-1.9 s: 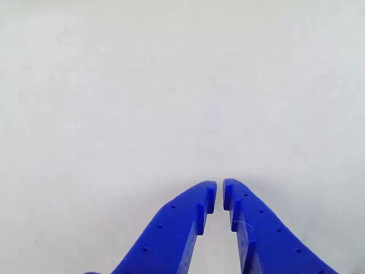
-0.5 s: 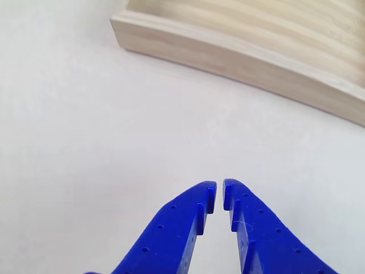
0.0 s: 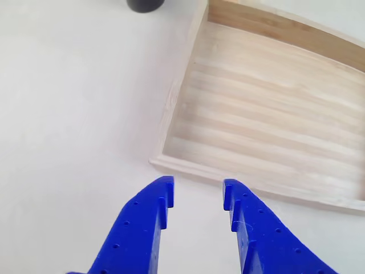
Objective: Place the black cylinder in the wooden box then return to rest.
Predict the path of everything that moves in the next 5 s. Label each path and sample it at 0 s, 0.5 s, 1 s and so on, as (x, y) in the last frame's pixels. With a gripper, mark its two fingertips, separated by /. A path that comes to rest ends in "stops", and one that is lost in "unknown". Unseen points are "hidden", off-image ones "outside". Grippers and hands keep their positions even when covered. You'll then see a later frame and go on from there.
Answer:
black cylinder: (144, 1) (128, 38) (146, 81) (156, 114) (151, 132) (150, 150) (158, 168) (167, 186) (173, 195) (175, 191) (177, 186)
blue gripper: (171, 178)/(226, 181) (112, 177)/(226, 181) (98, 178)/(226, 181) (90, 179)/(226, 181) (89, 179)/(226, 181) (90, 179)/(226, 181) (94, 178)/(226, 181) (98, 178)/(226, 181) (104, 177)/(226, 181) (112, 177)/(226, 181) (120, 177)/(226, 181)

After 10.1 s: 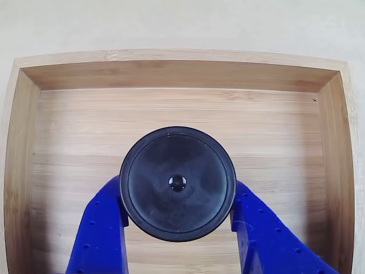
black cylinder: (177, 184) (175, 187) (168, 189) (162, 190) (155, 192) (156, 211) (167, 208) (181, 150) (202, 92) (202, 33) hidden
blue gripper: (123, 176)/(226, 181) (117, 176)/(226, 181) (105, 177)/(226, 181) (92, 178)/(226, 181) (80, 179)/(226, 181) (81, 179)/(226, 181) (95, 178)/(226, 181) (135, 177)/(226, 181) (197, 181)/(226, 181) (213, 183)/(226, 181) (214, 183)/(226, 181)

